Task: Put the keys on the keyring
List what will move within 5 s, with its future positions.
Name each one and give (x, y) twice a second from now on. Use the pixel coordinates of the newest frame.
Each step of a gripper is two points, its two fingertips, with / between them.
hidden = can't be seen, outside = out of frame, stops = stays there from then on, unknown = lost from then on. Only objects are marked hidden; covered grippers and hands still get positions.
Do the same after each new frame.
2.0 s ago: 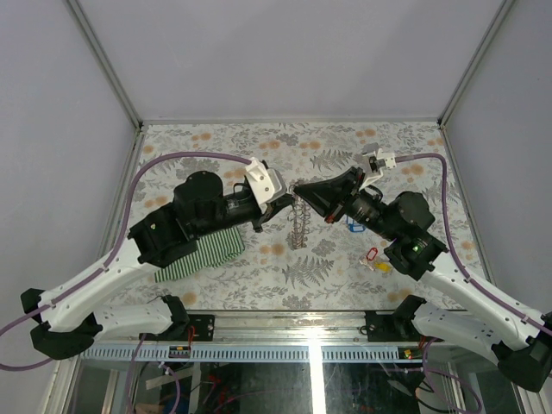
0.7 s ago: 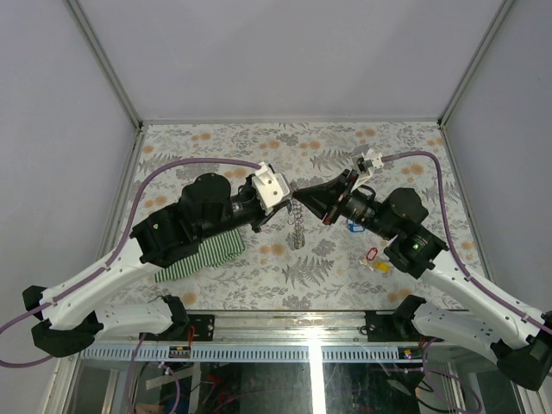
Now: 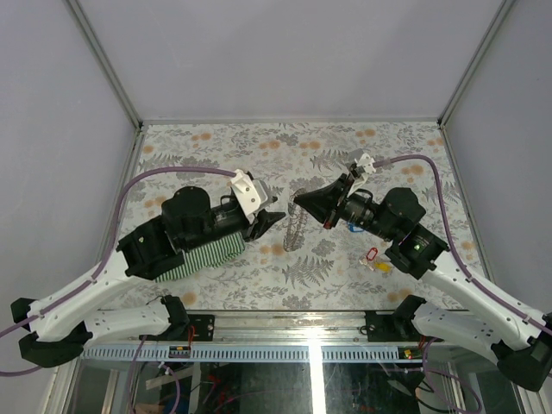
key with blue tag: hidden hidden hidden hidden (309, 222) (306, 221) (303, 218) (300, 215) stops
robot's left gripper: (280, 201)/(286, 213) (292, 221)/(300, 237) (298, 217)/(309, 235) (301, 222)/(305, 228) (298, 226)/(300, 229) (298, 229)/(299, 232) (296, 225)/(298, 228) (295, 220)/(297, 222) stops
robot's right gripper: (296, 197)/(296, 197) (306, 204)/(306, 204) (307, 205)/(307, 205) (307, 204)/(307, 204) (308, 203)/(312, 199) (321, 206)/(327, 196) (318, 223)/(322, 211) (306, 222)/(309, 210) (299, 219)/(301, 207) (296, 217)/(298, 208) (295, 216)/(296, 213)

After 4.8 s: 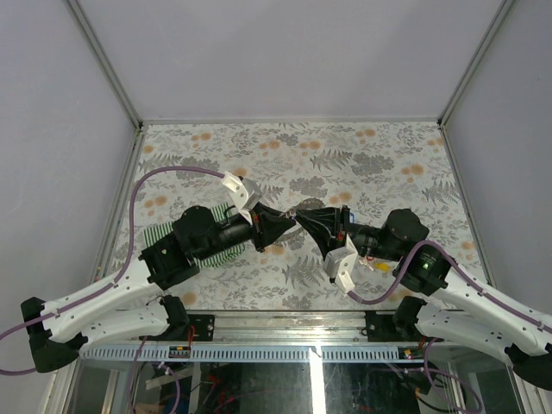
large metal keyring with small rings: (298, 219) (298, 219) (298, 218) (300, 222) (301, 221) (298, 224) (298, 242) (296, 250) (295, 249) (293, 252) (292, 259)
key with blue tag: (299, 215) (299, 214) (298, 213) (303, 218) (302, 217) (299, 215) (294, 230) (294, 237) (293, 238) (289, 240) (287, 246)
robot's left gripper: (295, 218)/(296, 220) (295, 218)/(297, 220) (295, 218)/(297, 220) (296, 221)/(298, 224) (297, 221)/(299, 225) (294, 219)/(300, 235) (286, 221)/(289, 235) (294, 232)/(295, 242) (294, 234)/(294, 237) (292, 236)/(292, 236) (290, 241)/(290, 241)
robot's right gripper: (295, 216)/(296, 213) (296, 213)/(297, 212) (298, 210)/(298, 210) (302, 212)/(302, 212) (300, 208)/(300, 208) (301, 208)/(301, 208) (299, 229)/(299, 229) (299, 233)/(299, 233) (296, 233)/(296, 233) (297, 240)/(298, 228) (298, 238)/(299, 228)

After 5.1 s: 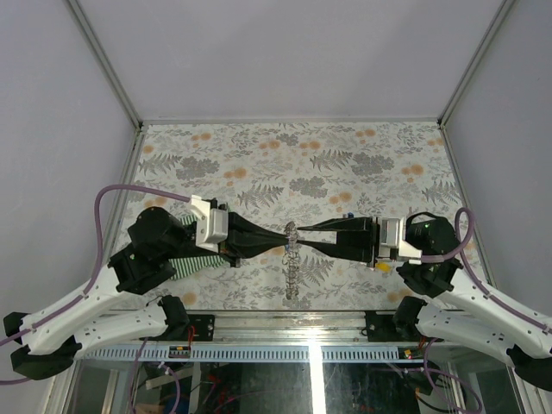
large metal keyring with small rings: (292, 260) (293, 258) (290, 256) (291, 253) (298, 249) (295, 241) (292, 241) (292, 241) (293, 241) (291, 243) (283, 248)
key with blue tag: (287, 247) (287, 247) (286, 243) (288, 239) (291, 234) (290, 230) (288, 229) (288, 230) (288, 231) (286, 233) (278, 236)
robot's left gripper: (290, 240)/(290, 240) (289, 238)/(289, 238) (289, 239)/(289, 239) (284, 231)/(285, 247) (286, 227)/(288, 242) (287, 222)/(290, 235) (292, 224)/(294, 232) (292, 223)/(294, 231) (292, 224)/(293, 229) (293, 228)/(293, 229) (281, 231)/(281, 231)
robot's right gripper: (297, 239)/(298, 228) (294, 241)/(294, 231) (290, 237)/(290, 237) (293, 233)/(293, 233) (296, 229)/(296, 229) (296, 226)/(296, 226) (294, 227)/(294, 227) (293, 226)/(293, 226) (294, 226)/(294, 226) (293, 226)/(293, 226) (297, 230)/(298, 217)

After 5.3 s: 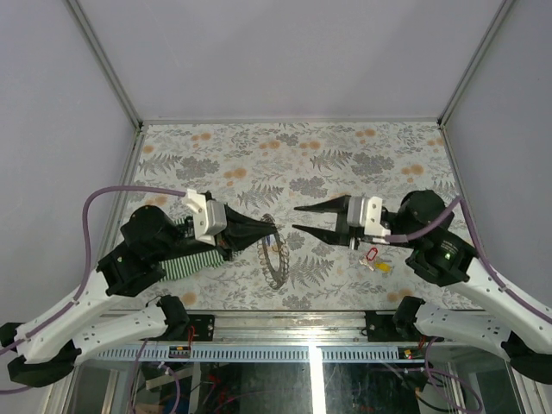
large metal keyring with small rings: (273, 251) (273, 238) (273, 225) stops
key with blue tag: (269, 239) (268, 229) (267, 219) (266, 218) (266, 219) (267, 219) (267, 218) stops
robot's left gripper: (278, 227)/(278, 227) (270, 202)/(270, 202) (271, 207)/(271, 207) (270, 207)/(270, 207) (270, 208)/(270, 208) (270, 208)/(270, 208) (270, 208)/(270, 208) (270, 208)/(270, 208) (270, 207)/(270, 207) stops
robot's right gripper: (292, 224)/(294, 208) (299, 208)/(299, 193) (298, 204)/(298, 191) (284, 207)/(284, 197) (276, 213)/(276, 202) (275, 213)/(275, 203) (273, 211)/(272, 203) (272, 210)/(271, 202) (271, 208)/(271, 203) (271, 204)/(271, 202) (270, 201)/(270, 201)

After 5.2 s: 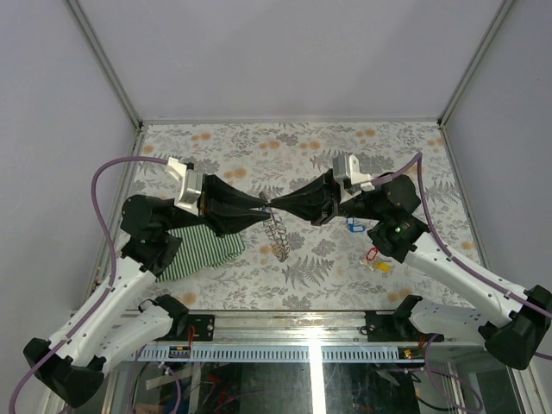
large metal keyring with small rings: (274, 227) (274, 229) (273, 228) (273, 228) (274, 228) (276, 228) (274, 229) (273, 228) (285, 229) (310, 233) (339, 229)
key with blue tag: (267, 213) (268, 215) (271, 215) (272, 215) (270, 216) (267, 218) (267, 218) (268, 216) (281, 215) (311, 220) (344, 220)
robot's left gripper: (270, 203)/(270, 211) (268, 200)/(269, 207) (270, 201)/(270, 204) (271, 203)/(271, 206) (271, 206)/(271, 206) (271, 207)/(271, 207) (271, 208)/(271, 208) (271, 208)/(271, 208) (268, 194)/(272, 213) (276, 186)/(285, 197) (305, 206)/(319, 213)
robot's right gripper: (271, 202)/(271, 202) (274, 205)/(274, 205) (274, 205)/(274, 205) (274, 205)/(274, 205) (274, 207)/(274, 201) (274, 208)/(275, 200) (272, 208)/(272, 203) (272, 206)/(272, 206) (283, 210)/(283, 210) (314, 216)/(314, 216) (347, 208)/(347, 208)

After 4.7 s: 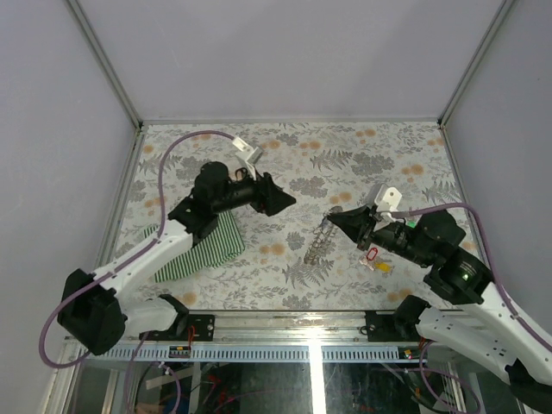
large metal keyring with small rings: (323, 235) (347, 229) (355, 229) (354, 229) (353, 230) (354, 232) (354, 233) (338, 246) (314, 253) (309, 241) (306, 246)
key with blue tag: (325, 223) (353, 221) (359, 221) (361, 221) (361, 221) (361, 222) (360, 223) (340, 232) (314, 241) (305, 234) (300, 237)
key with red tag: (370, 257) (370, 257) (370, 257) (371, 257) (372, 257) (367, 259) (357, 261) (322, 244) (296, 230) (289, 231) (291, 235)
robot's left gripper: (284, 190)/(295, 198) (325, 212)/(340, 219) (348, 228)/(363, 236) (357, 246)/(369, 254) (361, 251)/(369, 257) (364, 257)/(365, 258) (354, 256)/(354, 256) (326, 238)/(326, 238) (295, 220)/(295, 220) (289, 226)/(289, 226) (291, 229)/(291, 229)
robot's right gripper: (328, 215)/(328, 215) (356, 207)/(356, 207) (362, 210)/(362, 210) (363, 211)/(363, 211) (363, 211)/(363, 211) (362, 211)/(362, 211) (362, 212)/(362, 212) (346, 227)/(346, 227) (315, 239)/(315, 239) (311, 230)/(311, 230) (307, 230)/(307, 230)

